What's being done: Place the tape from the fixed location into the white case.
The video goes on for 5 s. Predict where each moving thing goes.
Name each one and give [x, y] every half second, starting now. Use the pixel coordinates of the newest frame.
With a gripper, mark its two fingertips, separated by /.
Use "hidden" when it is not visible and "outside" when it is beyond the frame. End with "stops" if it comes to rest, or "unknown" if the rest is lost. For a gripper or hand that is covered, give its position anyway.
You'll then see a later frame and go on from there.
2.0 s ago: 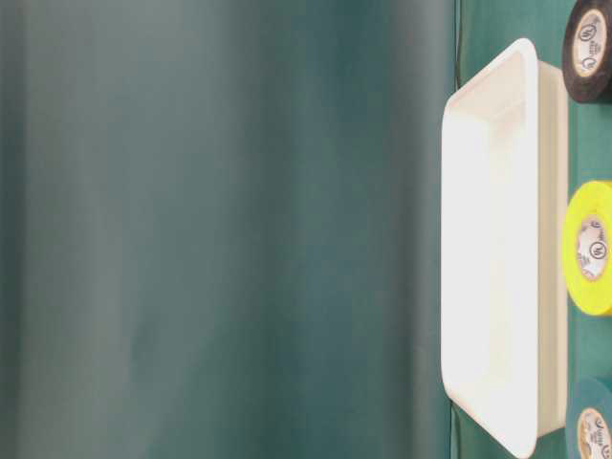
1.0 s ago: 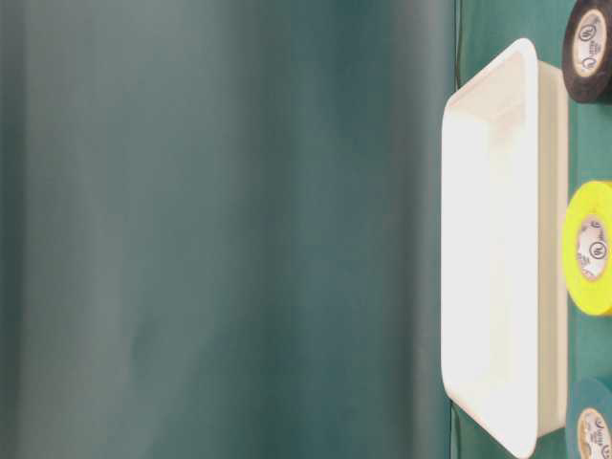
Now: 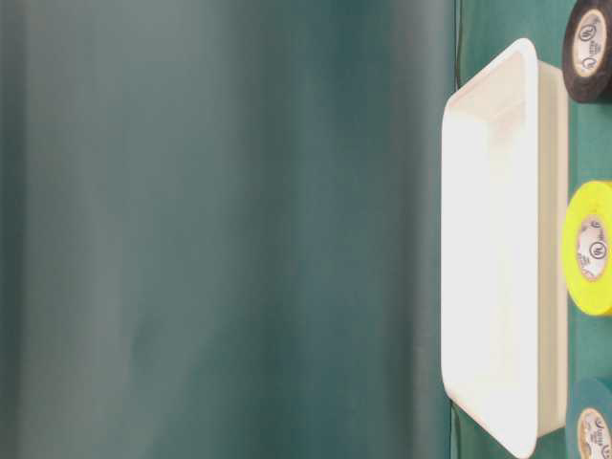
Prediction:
black robot gripper: outside outside [133, 391]/[163, 377] [132, 197]/[158, 214] [143, 73]/[164, 108] [170, 11]/[184, 55] [231, 9]/[236, 51] [292, 7]/[288, 48] [294, 11]/[290, 51] [299, 18]/[294, 41] [317, 32]/[303, 23]

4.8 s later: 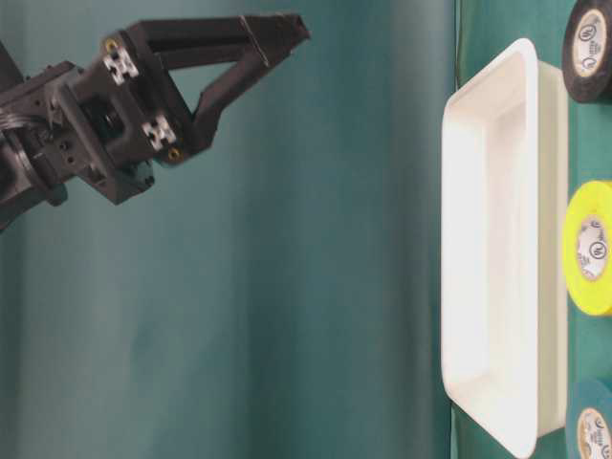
black robot gripper: [307, 30]/[298, 23] [333, 36]/[312, 23] [359, 41]/[325, 24] [423, 49]/[375, 26] [539, 59]/[478, 31] [601, 66]/[561, 37] [610, 70]/[597, 40] [610, 67]/[604, 40] [610, 57]/[609, 43] stops

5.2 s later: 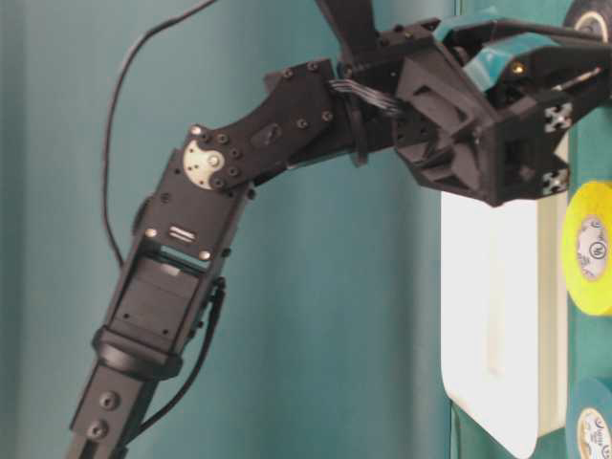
black tape roll: [595, 48] [471, 48] [397, 44] [337, 40] [278, 35] [274, 54] [269, 88] [264, 115] [288, 175] [313, 199] [338, 212]
black robot gripper: [610, 54]/[609, 46] [500, 59]/[479, 47] [425, 55]/[404, 44] [359, 48]/[345, 40] [294, 41]/[285, 35] [290, 60]/[281, 55] [283, 93]/[275, 89] [278, 119]/[270, 114] [301, 179]/[293, 174] [327, 203]/[317, 198] [353, 216]/[343, 211]

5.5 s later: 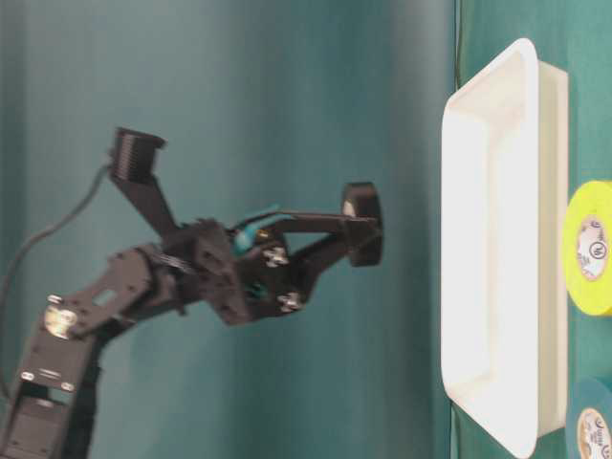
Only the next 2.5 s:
black tape roll: [362, 225] [447, 246] [486, 261] [507, 262] stops
black robot gripper: [380, 229]/[368, 224] [466, 250]/[452, 245] [507, 262]/[492, 258] [516, 267]/[497, 258] [491, 270]/[475, 263] [465, 273]/[453, 268]

